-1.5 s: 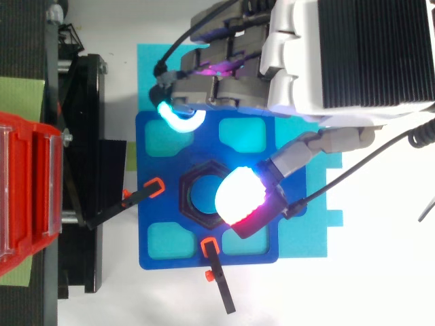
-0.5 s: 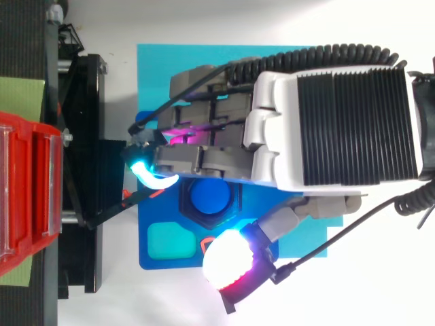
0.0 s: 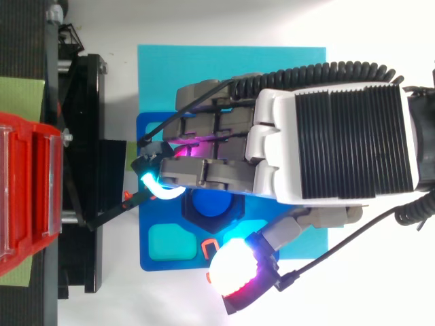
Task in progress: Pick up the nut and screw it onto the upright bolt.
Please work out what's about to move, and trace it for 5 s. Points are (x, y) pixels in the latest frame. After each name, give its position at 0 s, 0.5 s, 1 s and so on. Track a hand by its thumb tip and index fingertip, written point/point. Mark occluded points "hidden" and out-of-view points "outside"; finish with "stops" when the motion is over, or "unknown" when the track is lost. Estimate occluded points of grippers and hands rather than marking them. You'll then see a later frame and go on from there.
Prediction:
five-fingered robot hand: (223, 277)/(158, 185) (225, 262)/(173, 174) (227, 247)/(187, 163) (229, 233)/(200, 153) (232, 219)/(210, 144) (231, 210)/(199, 134) (226, 206)/(156, 121) (224, 247)/(151, 166) (230, 249)/(160, 171) (240, 244)/(172, 167) (245, 230)/(197, 156)

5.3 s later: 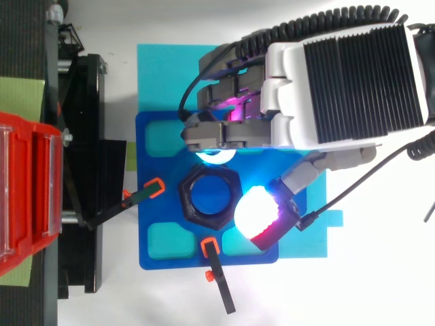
five-fingered robot hand: (247, 223)/(214, 153) (246, 217)/(200, 142) (241, 227)/(168, 147) (240, 241)/(148, 165) (243, 248)/(149, 174) (244, 247)/(167, 171) (245, 240)/(194, 160) (245, 233)/(206, 154) (249, 207)/(213, 132) (250, 183)/(176, 100) (235, 222)/(130, 138)

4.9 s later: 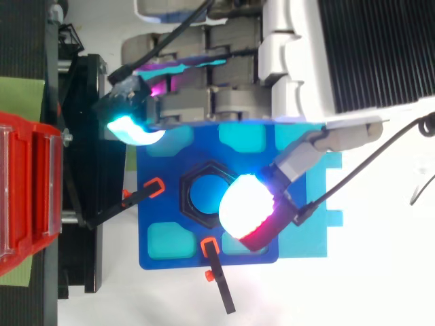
five-fingered robot hand: (234, 219)/(128, 132) (240, 234)/(140, 163) (246, 246)/(151, 187) (248, 242)/(161, 182) (249, 230)/(177, 165) (254, 206)/(203, 142) (257, 194)/(196, 132) (257, 193)/(185, 133) (242, 237)/(159, 174) (236, 247)/(152, 185) (234, 246)/(154, 185)

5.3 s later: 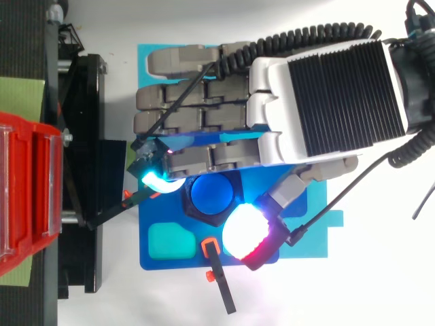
five-fingered robot hand: (235, 242)/(158, 181) (237, 226)/(184, 161) (241, 211)/(217, 147) (236, 224)/(187, 159) (230, 238)/(156, 172) (231, 247)/(148, 182) (234, 240)/(162, 177) (236, 226)/(181, 164) (238, 207)/(210, 147) (237, 194)/(198, 124) (231, 220)/(165, 143)

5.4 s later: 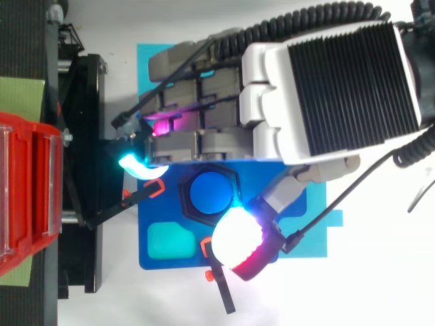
five-fingered robot hand: (226, 249)/(137, 167) (227, 264)/(145, 187) (229, 261)/(154, 185) (232, 236)/(169, 162) (235, 225)/(198, 155) (236, 218)/(209, 149) (237, 211)/(173, 131) (229, 241)/(146, 160) (225, 264)/(143, 185) (230, 263)/(152, 187) (234, 255)/(161, 180)

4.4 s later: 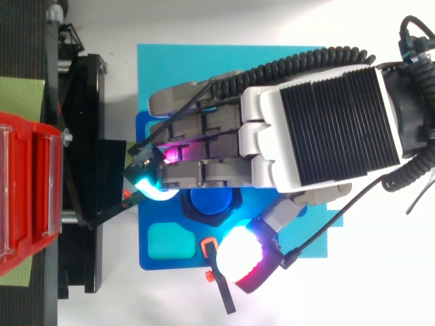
five-fingered robot hand: (229, 264)/(150, 188) (234, 258)/(157, 183) (237, 240)/(175, 166) (239, 223)/(178, 147) (242, 206)/(181, 128) (237, 222)/(169, 143) (228, 259)/(147, 179) (227, 261)/(140, 183) (229, 255)/(135, 180) (232, 251)/(139, 177) (234, 247)/(147, 175)

